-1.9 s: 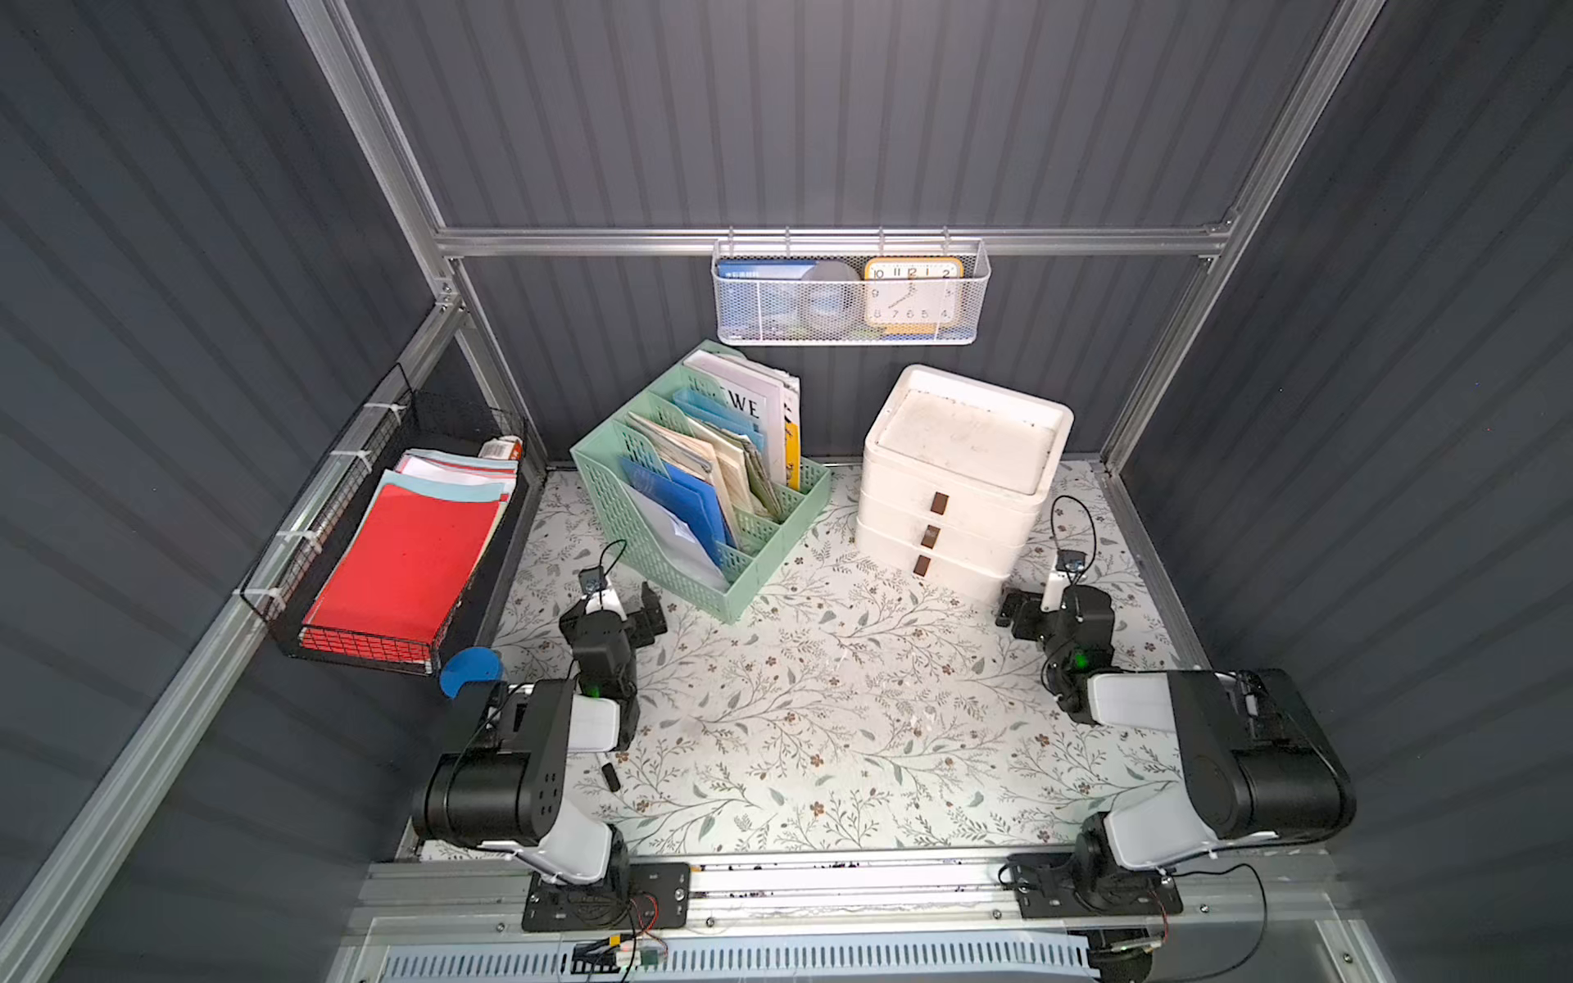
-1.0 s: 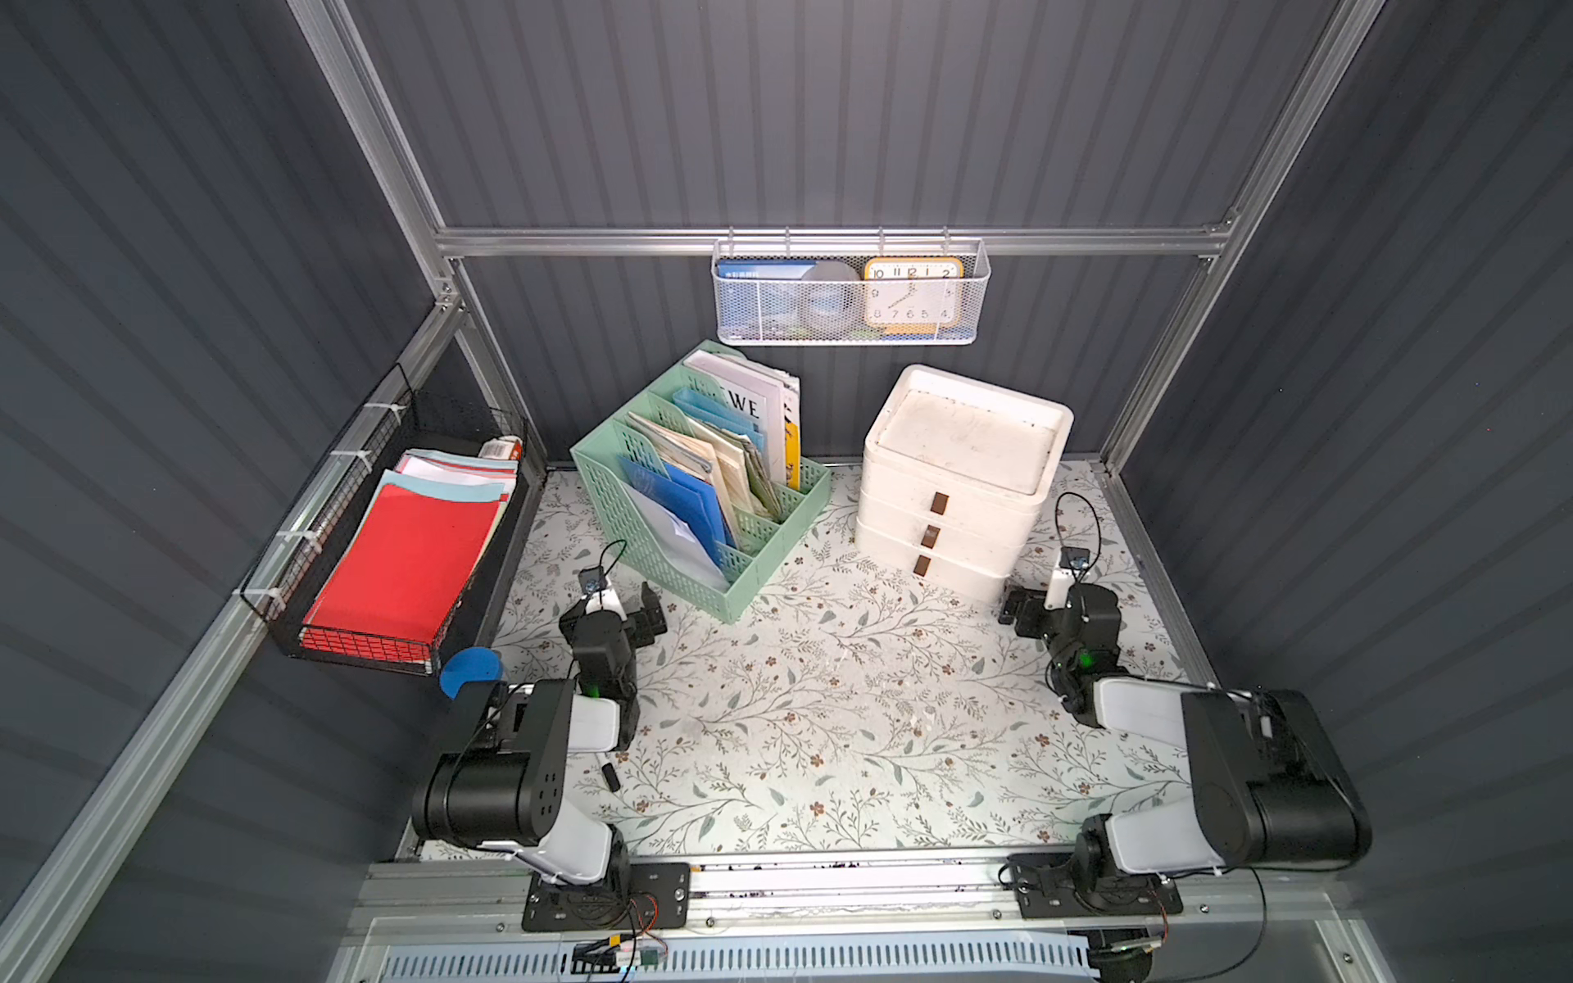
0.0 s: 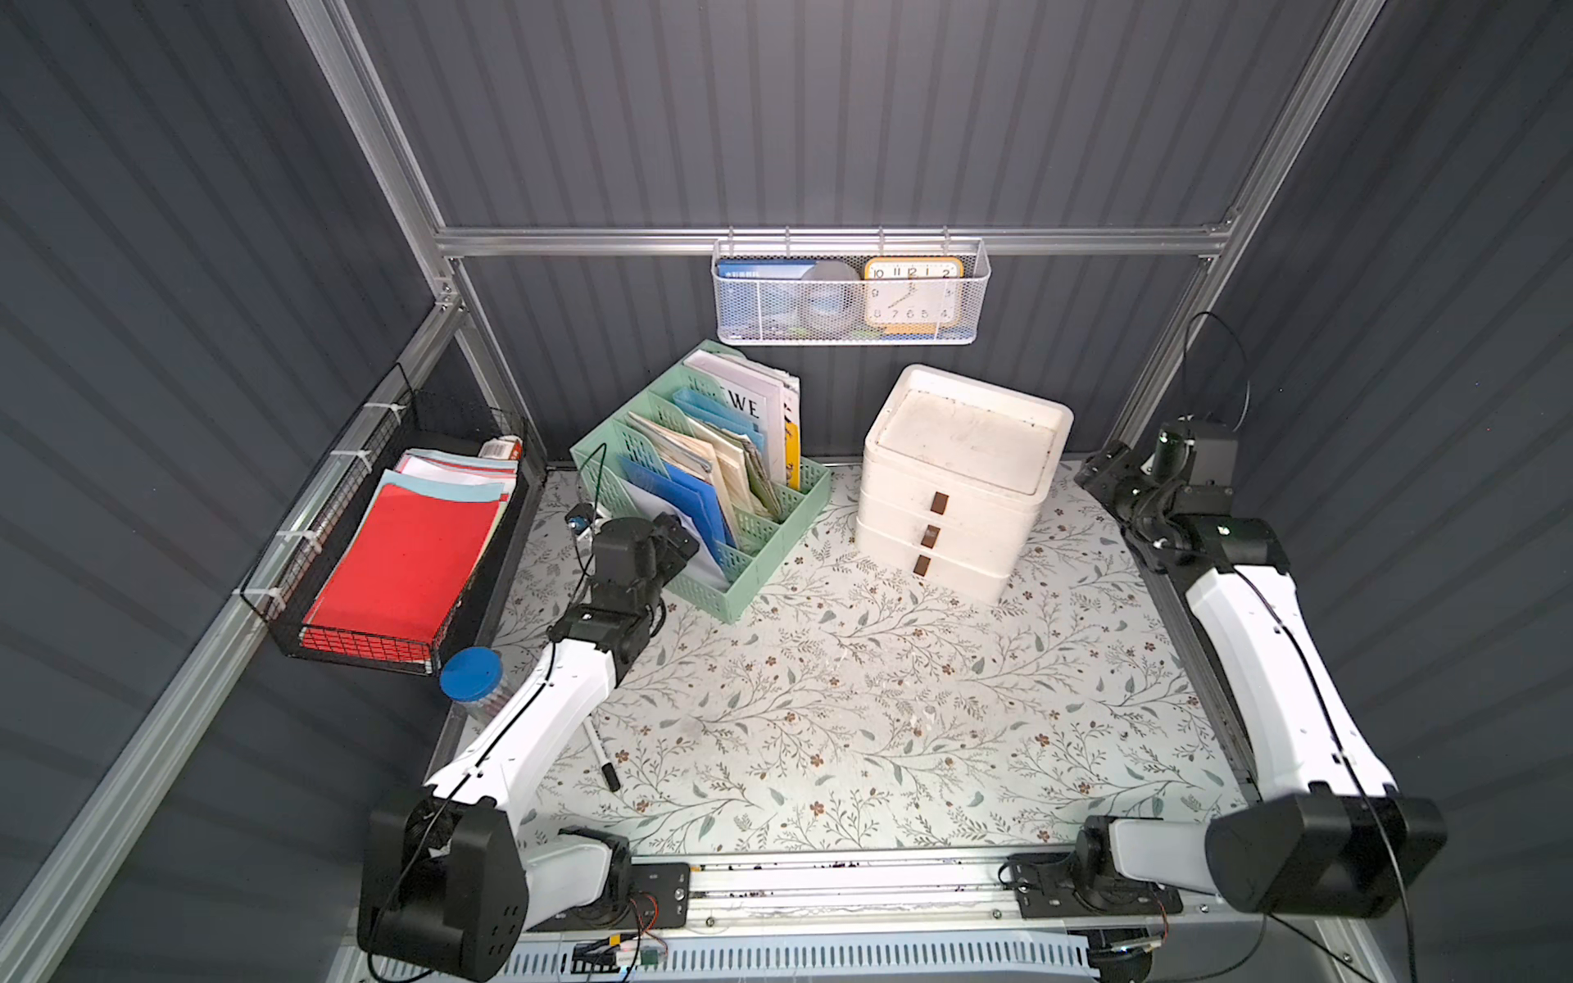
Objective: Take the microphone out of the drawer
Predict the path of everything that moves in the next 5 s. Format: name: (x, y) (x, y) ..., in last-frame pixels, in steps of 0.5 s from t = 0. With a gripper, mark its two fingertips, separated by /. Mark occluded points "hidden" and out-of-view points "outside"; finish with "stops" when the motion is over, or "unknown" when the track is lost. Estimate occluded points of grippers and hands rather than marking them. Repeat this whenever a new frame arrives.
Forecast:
white drawer cabinet: (959, 482) (959, 482) (959, 482) (959, 482) (959, 482) (959, 482) (959, 482) (970, 501) (967, 524) stops
white drawer with brown tab: (961, 462) (961, 462) (961, 462) (961, 462) (961, 462) (961, 462) (961, 462) (973, 480) (970, 502) stops
robot's left gripper: (630, 561)/(673, 520) (683, 520)/(720, 479) (748, 494)/(790, 465) (772, 480)/(816, 459) (770, 493)/(814, 473) (773, 496)/(818, 476) (773, 497)/(818, 477) (785, 507)/(829, 488) (802, 499)/(844, 479) (807, 506)/(847, 485) (802, 517)/(842, 493)
robot's right gripper: (1092, 456)/(1127, 488) (1059, 440)/(1077, 460) (1060, 446)/(1067, 453) (1062, 447)/(1069, 454) (1069, 446)/(1069, 446) (1056, 445)/(1069, 456) (1055, 448)/(1065, 457) (1064, 480)/(1073, 489) (1034, 513)/(1062, 538) (1056, 451)/(1115, 467) (1019, 453)/(1066, 451)

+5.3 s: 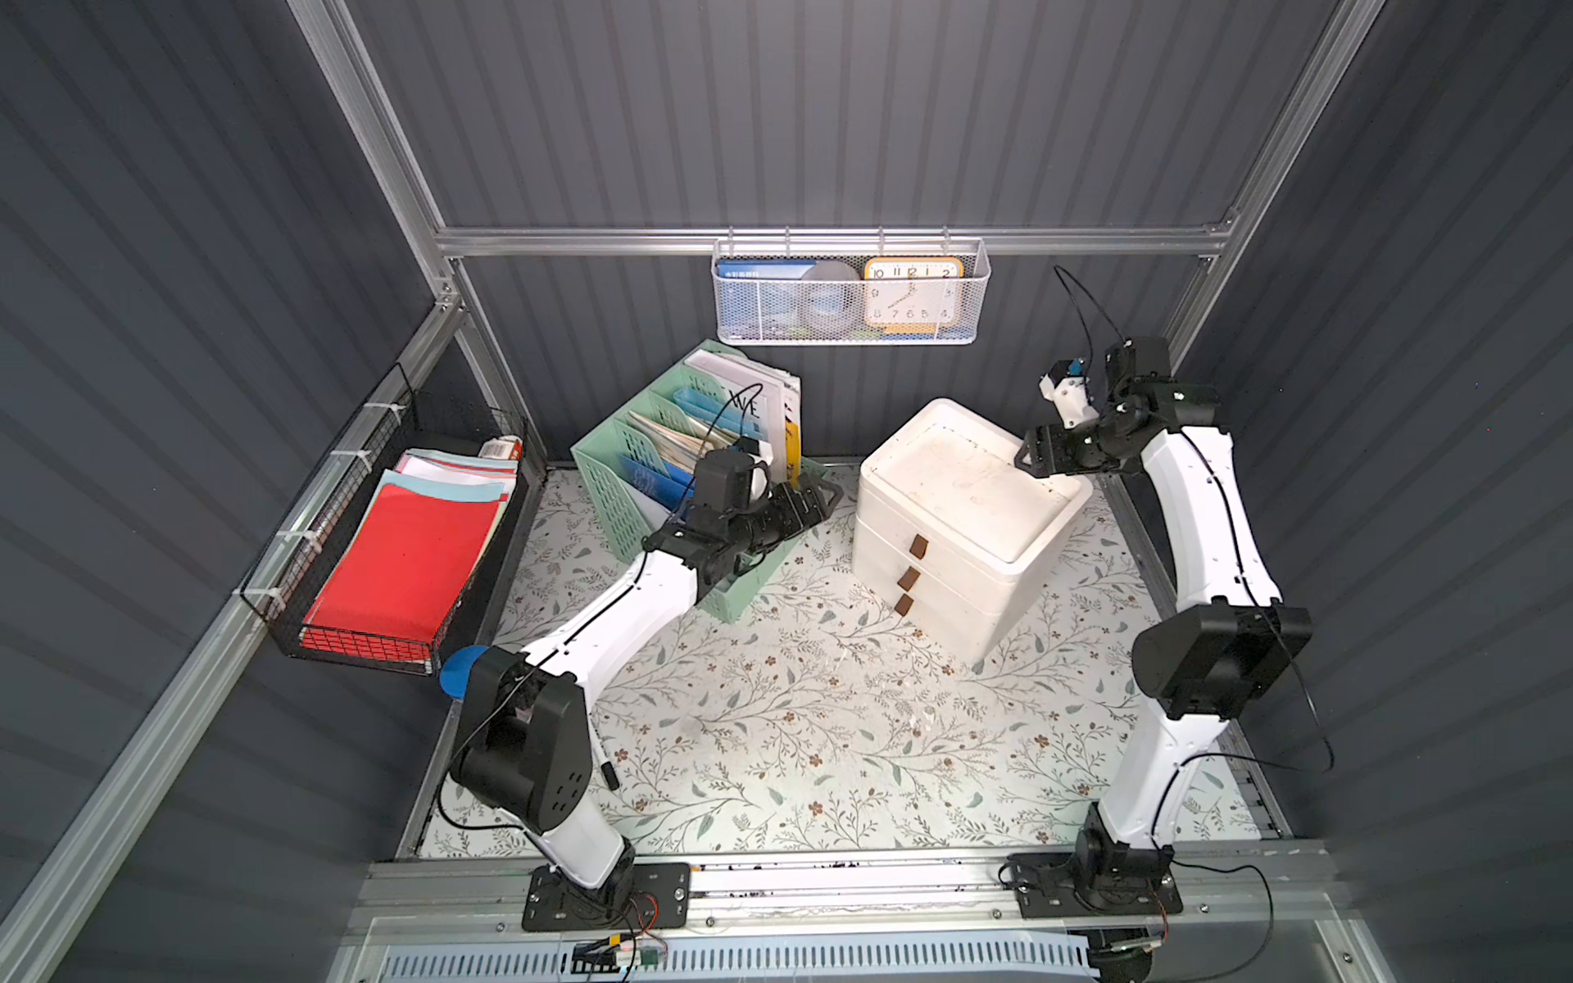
white drawer cabinet: (966, 528) (963, 531) (970, 544) (995, 554) (1027, 558) stops
white drawer with brown tab: (968, 506) (964, 509) (972, 519) (996, 526) (1027, 528) (1027, 528) (1027, 528) (1027, 528) (1027, 528) (1015, 528) (999, 527)
robot's left gripper: (799, 517)/(840, 493) (807, 514)/(847, 490) (824, 518)/(860, 492) (845, 511)/(876, 486) (873, 525)/(884, 504) (916, 535)/(923, 514) (939, 534)/(946, 514) (948, 538)/(954, 516) (952, 531)/(955, 520) (952, 525)/(952, 525) (931, 523)/(931, 523)
robot's right gripper: (1019, 459)/(1055, 457) (1031, 466)/(1050, 465) (1043, 495)/(1058, 497) (1074, 519)/(1086, 521) (1110, 526)/(1120, 529) stops

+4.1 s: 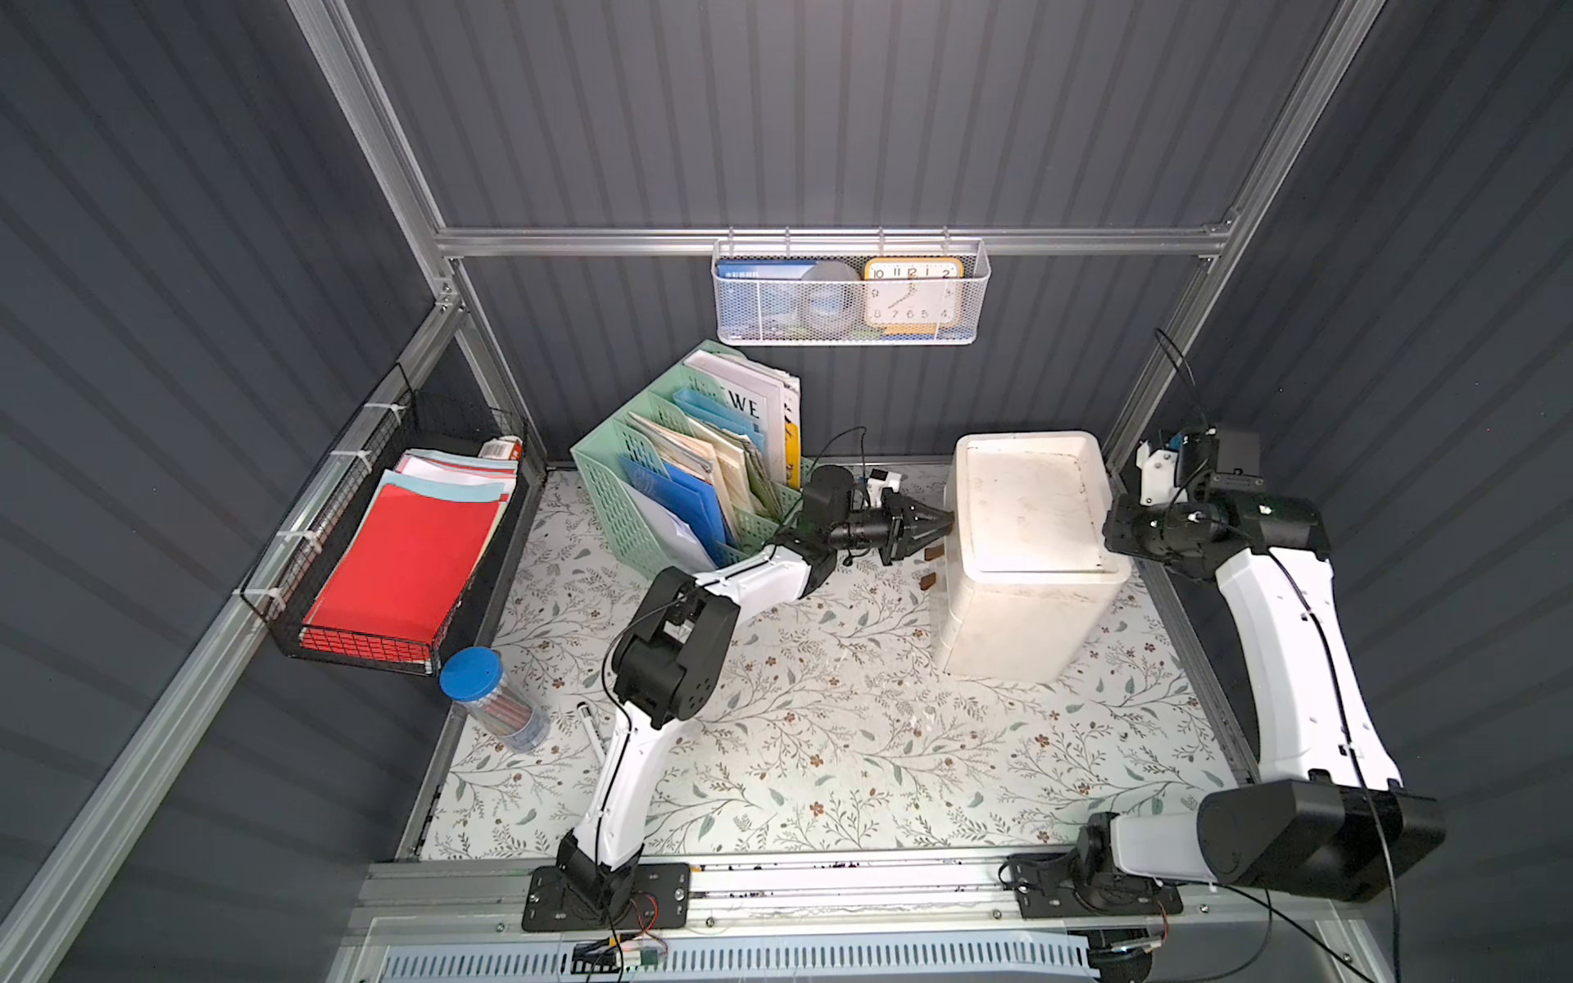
white drawer with brown tab: (1027, 528) (1012, 527) (996, 527) (983, 525) (983, 523) (983, 523) (983, 523) (981, 523) (971, 522) (951, 520) (935, 518)
mint green microphone: hidden hidden hidden (954, 521) (954, 521) (954, 521) (954, 521) (953, 520) (945, 517) (928, 512) (913, 509)
robot's left gripper: (952, 530)/(954, 523) (951, 526)/(951, 526) (920, 520)/(920, 520) (865, 507)/(865, 507) (860, 514)/(873, 487) (879, 495)/(913, 484) (890, 509)/(926, 508) (901, 517)/(926, 519) (905, 511)/(918, 513) (878, 503)/(888, 504) (861, 502)/(871, 503)

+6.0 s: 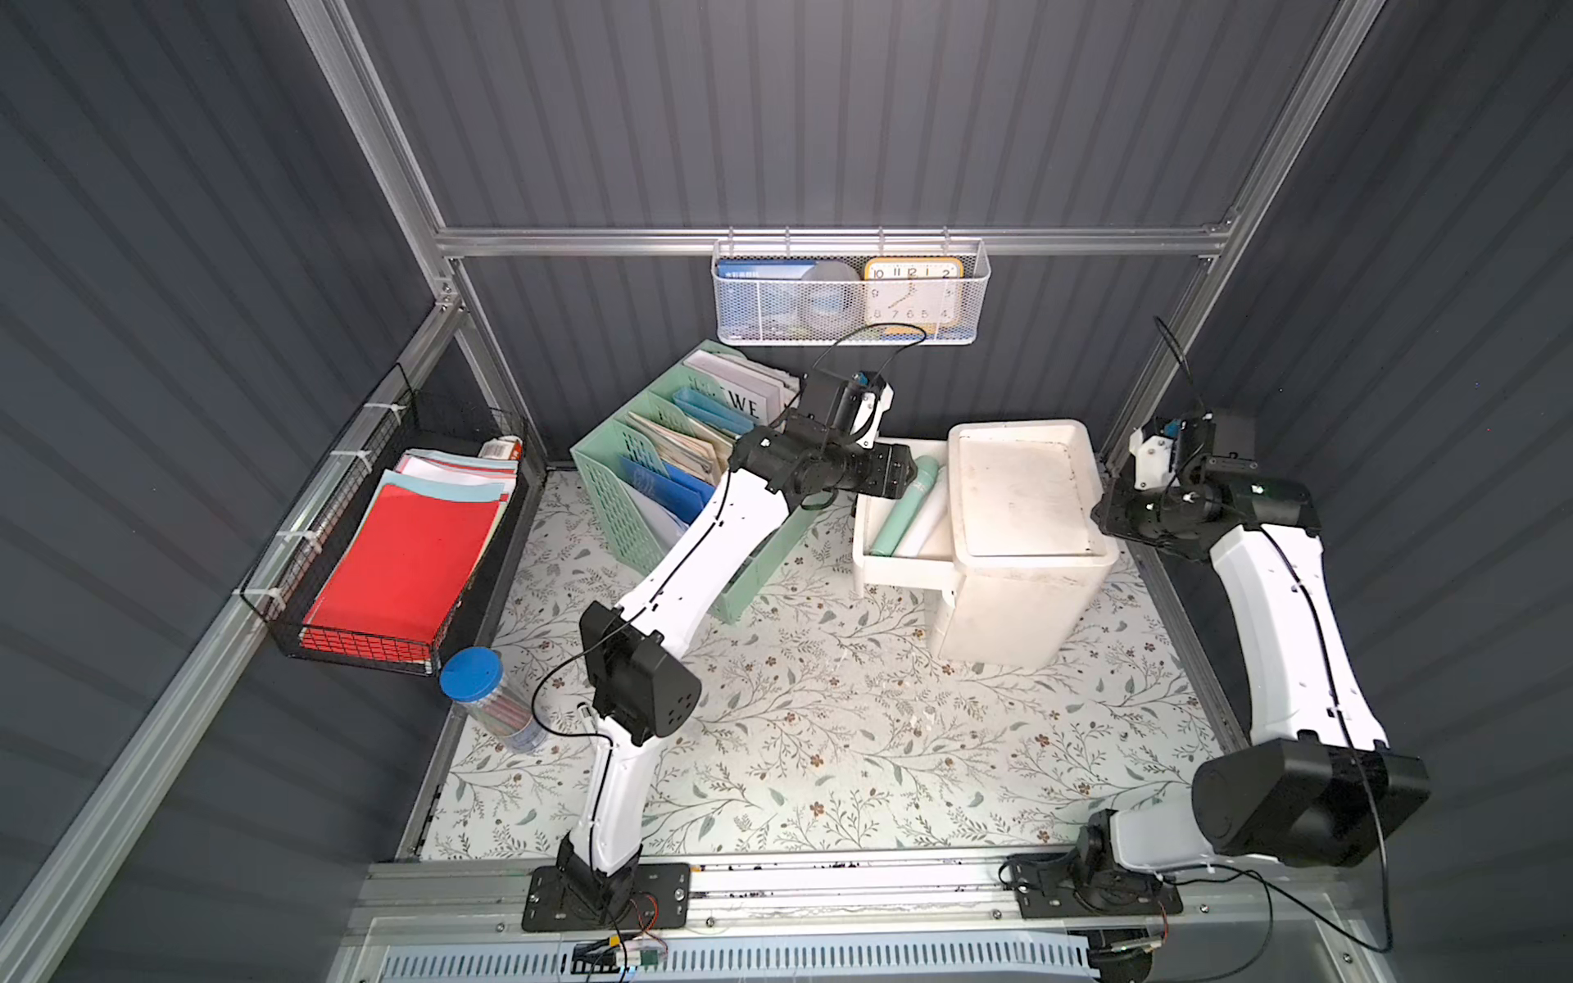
mint green microphone: (904, 509) (904, 509) (896, 520) (888, 529) (885, 530) (882, 531) (882, 531) (882, 529) (882, 522) (876, 503) (802, 524)
robot's left gripper: (873, 465)/(915, 472) (872, 480)/(913, 488) (864, 490)/(906, 500) (877, 502)/(909, 513) (874, 512)/(901, 521) (877, 518)/(907, 527) (879, 524)/(907, 533) (880, 527)/(900, 533) (883, 510)/(904, 515) (877, 481)/(900, 483) (791, 484)/(815, 482)
robot's right gripper: (1092, 511)/(1104, 514) (1080, 513)/(1093, 516) (1075, 514)/(1087, 515) (1070, 514)/(1081, 515) stops

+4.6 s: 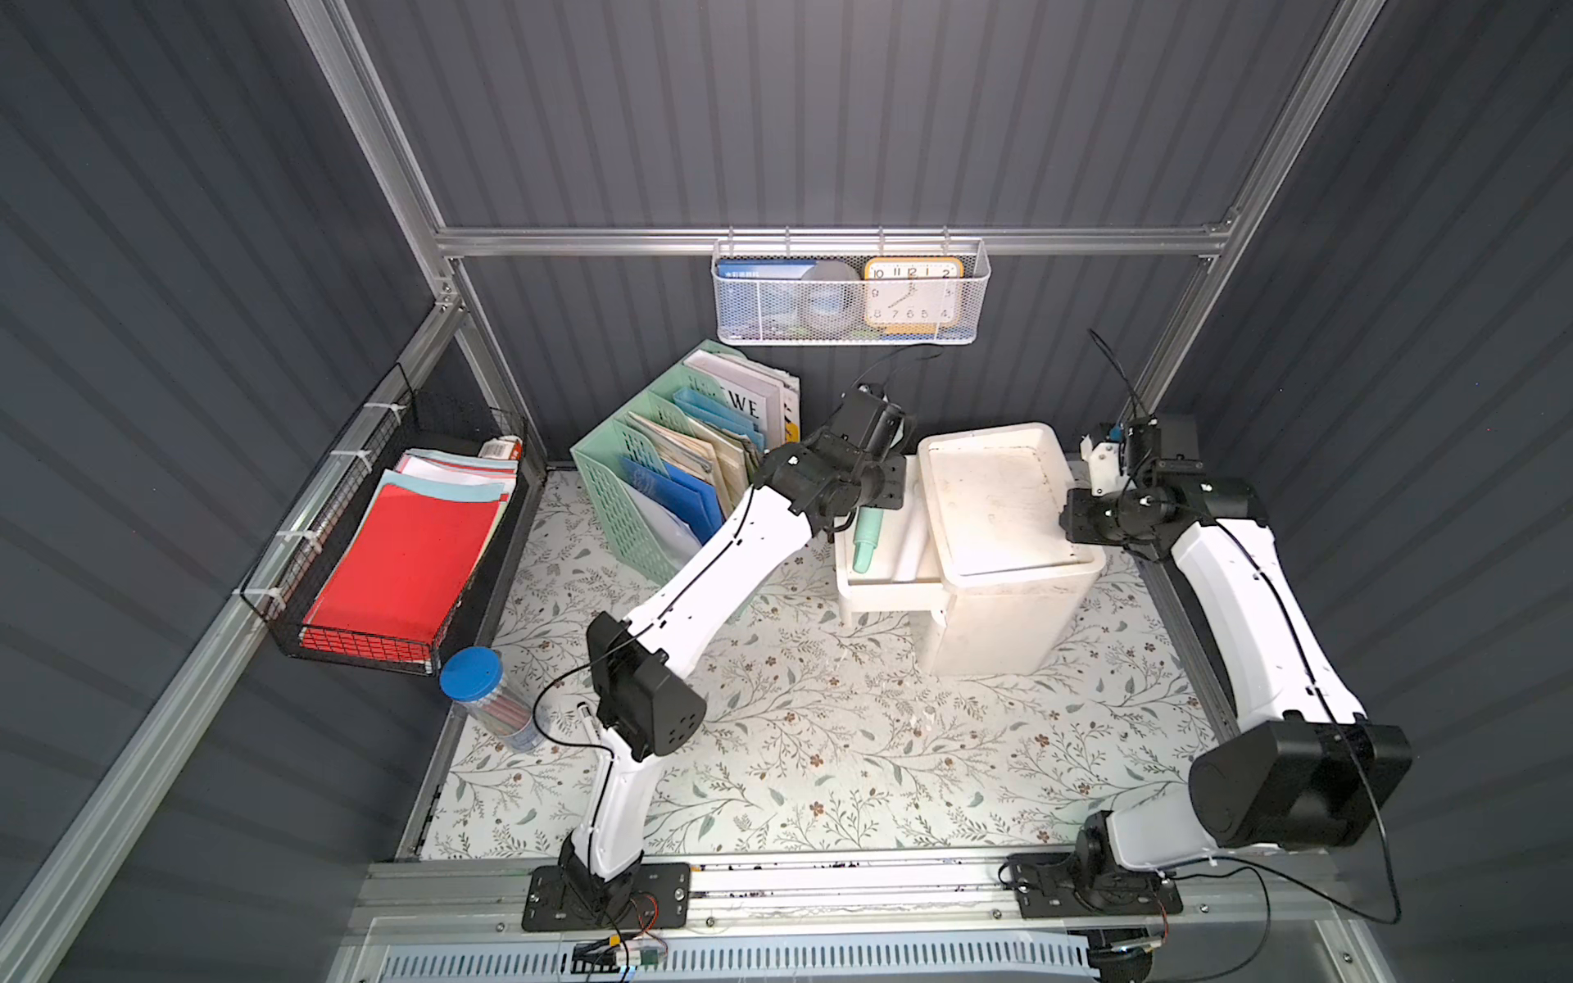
mint green microphone: (873, 496) (784, 531) (732, 668) (733, 694) (735, 698) (737, 698) (735, 697) (729, 695) (722, 697) stops
robot's left gripper: (869, 472)/(892, 473) (773, 508)/(796, 506) (720, 643)/(742, 639) (718, 693)/(738, 686) (717, 689)/(747, 677) (716, 686)/(756, 671) (712, 662)/(755, 646) (719, 583)/(765, 568) (813, 492)/(858, 493) (860, 514)/(897, 518) (886, 533)/(922, 541)

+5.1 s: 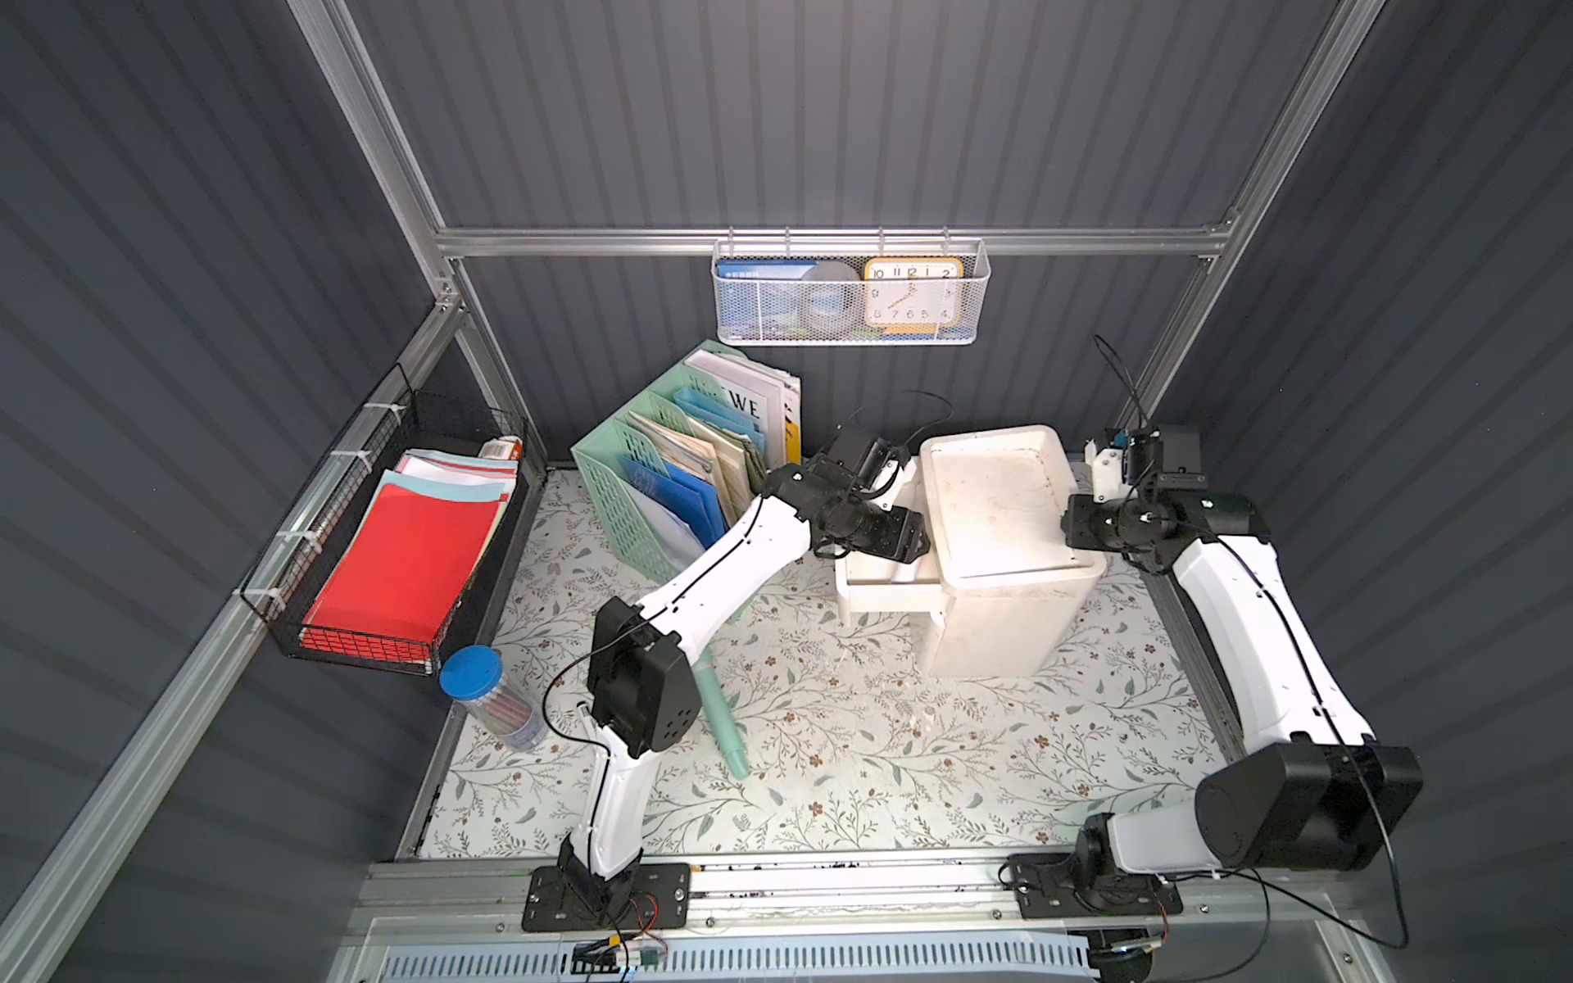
white microphone: (919, 528) (919, 528) (914, 528) (908, 529) (902, 530) (898, 531) (900, 529) (902, 521) (875, 457) (816, 479) (735, 600)
robot's left gripper: (891, 538)/(927, 546) (896, 547)/(931, 556) (894, 547)/(923, 553) (901, 549)/(921, 550) (896, 551)/(917, 550) (890, 552)/(911, 550) (894, 543)/(915, 539) (895, 534)/(915, 527) (871, 481)/(892, 472) (810, 499)/(832, 492) (722, 611)/(742, 601)

